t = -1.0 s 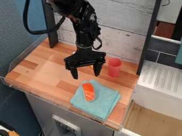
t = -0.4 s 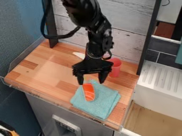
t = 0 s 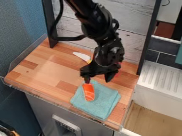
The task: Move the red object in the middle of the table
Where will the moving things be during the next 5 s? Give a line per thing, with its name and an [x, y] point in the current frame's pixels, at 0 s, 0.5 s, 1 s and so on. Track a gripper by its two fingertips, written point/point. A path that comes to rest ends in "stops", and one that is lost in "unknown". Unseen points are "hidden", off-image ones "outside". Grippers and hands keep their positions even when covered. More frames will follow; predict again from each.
red plastic cup: [115, 68] [115, 68] [115, 68] [116, 67] [117, 67] [110, 68] [97, 68] [85, 68] [74, 70] [69, 72] [68, 73]
black robot gripper: [88, 83]/[107, 82] [98, 83]/[117, 82] [104, 80]/[123, 79] [107, 76]/[123, 75] [110, 74]/[124, 73] [104, 75]/[118, 72] [93, 76]/[106, 70] [83, 76]/[94, 68] [74, 78]/[83, 67] [69, 80]/[77, 68] [68, 83]/[77, 70]

